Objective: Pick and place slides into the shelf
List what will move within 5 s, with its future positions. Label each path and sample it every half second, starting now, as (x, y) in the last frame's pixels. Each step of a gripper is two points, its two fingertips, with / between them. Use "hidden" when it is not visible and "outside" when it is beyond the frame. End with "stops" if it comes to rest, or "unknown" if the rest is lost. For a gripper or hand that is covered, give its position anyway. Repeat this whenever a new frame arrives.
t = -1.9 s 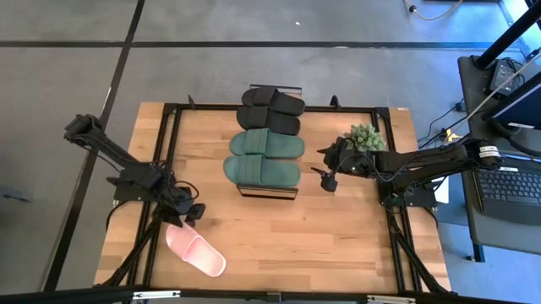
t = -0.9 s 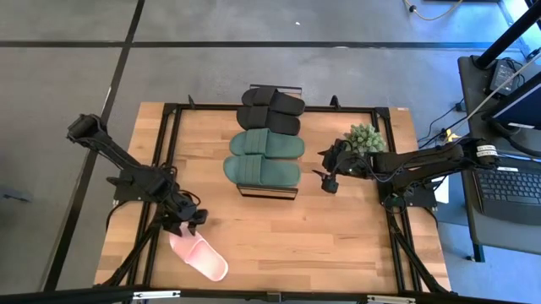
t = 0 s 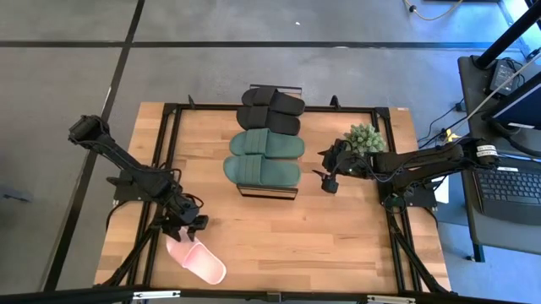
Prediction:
pink slide sandal: (195, 256) (194, 257) (193, 259) (194, 260) (198, 263) (203, 265) (199, 261) (198, 260) (200, 254) stops
robot's left gripper: (182, 241)/(193, 241) (177, 241)/(189, 241) (186, 244)/(198, 243) (173, 245)/(186, 246) (186, 245)/(198, 245) (196, 247)/(207, 246) (206, 239)/(216, 237) (211, 233)/(220, 232) (223, 220)/(230, 222) (214, 212)/(223, 217) (206, 233)/(213, 244)

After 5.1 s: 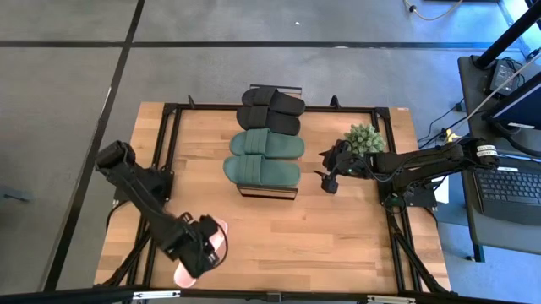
pink slide sandal: (200, 253) (200, 253) (200, 253) (201, 252) (207, 246) (205, 235) (211, 243) (219, 253) (241, 222) (254, 177) (259, 143)
robot's left gripper: (204, 236)/(211, 247) (197, 236)/(200, 249) (196, 242)/(199, 254) (201, 235)/(202, 247) (207, 228)/(208, 235) (208, 223)/(208, 223) (200, 225)/(200, 225) (214, 236)/(214, 236) (239, 201)/(239, 201) (253, 154)/(253, 154) (254, 125)/(254, 125)
robot's right gripper: (314, 171)/(319, 155) (312, 170)/(320, 156) (311, 169)/(319, 156) (310, 174)/(318, 160) (310, 173)/(318, 160) (310, 175)/(317, 162) (310, 181)/(316, 166) (310, 181)/(316, 166) (307, 186)/(309, 168) (309, 194)/(306, 172) (300, 194)/(297, 170)

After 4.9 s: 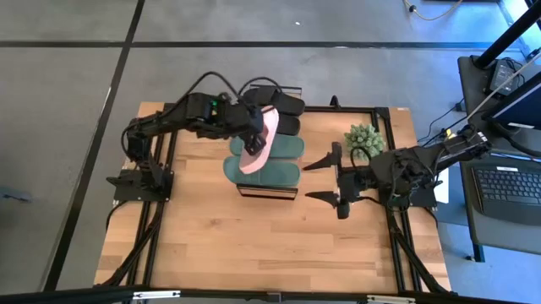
pink slide sandal: (259, 140) (260, 153) (262, 160) (264, 162) (266, 163) (266, 165) (271, 162) (301, 206) (333, 226) (334, 238) (330, 237)
robot's left gripper: (251, 124)/(252, 124) (257, 134)/(257, 134) (259, 143)/(259, 143) (265, 142)/(265, 142) (264, 142)/(264, 142) (264, 142)/(265, 147) (254, 126)/(260, 140) (241, 131)/(246, 147) (236, 150)/(237, 167) (222, 165)/(219, 181) (211, 169)/(208, 183)
robot's right gripper: (306, 194)/(303, 170) (272, 197)/(267, 177) (263, 198)/(259, 177) (255, 202)/(250, 182) (253, 194)/(251, 184) (253, 193)/(252, 187) (261, 197)/(260, 192) (297, 226)/(295, 222) (335, 260)/(334, 256) (340, 274)/(339, 271) (341, 270)/(340, 267)

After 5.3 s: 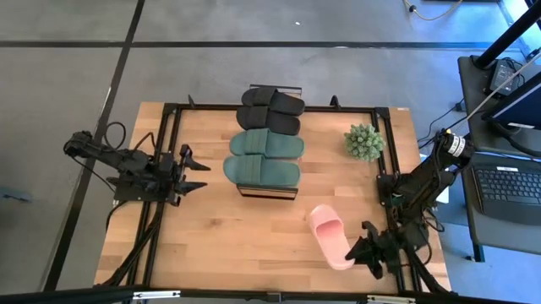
pink slide sandal: (331, 236) (333, 217) (323, 208) (314, 199) (313, 196) (313, 192) (312, 191) (312, 190) stops
robot's right gripper: (345, 264)/(345, 260) (349, 242)/(349, 239) (336, 230)/(335, 227) (325, 222)/(324, 218) (323, 216)/(321, 213) (327, 212)/(325, 209) (335, 213)/(332, 211) (333, 214)/(330, 212) (327, 208)/(324, 205) stops

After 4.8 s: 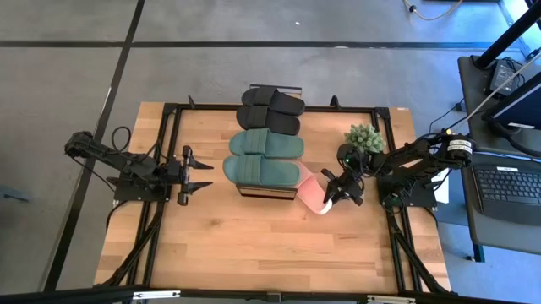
pink slide sandal: (309, 187) (309, 187) (309, 187) (309, 185) (309, 185) (309, 184) (308, 180) stops
robot's right gripper: (327, 206)/(324, 203) (327, 206)/(323, 203) (327, 206)/(323, 203) (325, 204)/(322, 201) (325, 204)/(322, 202) (326, 205)/(320, 200) (323, 201)/(316, 194) (320, 194)/(314, 185) (321, 199)/(314, 190) stops

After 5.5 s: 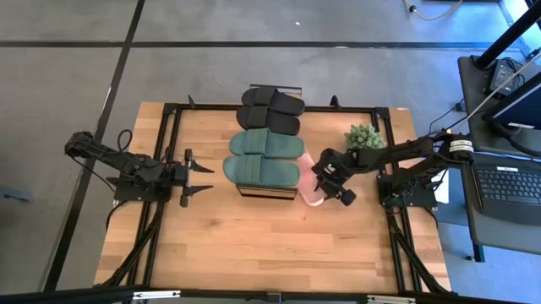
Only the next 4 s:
robot's right gripper: (324, 201)/(316, 192) (331, 205)/(322, 198) (323, 208)/(321, 198) (316, 224)/(320, 216) (321, 214)/(332, 212) (319, 204)/(330, 205) (321, 205)/(332, 206) stops

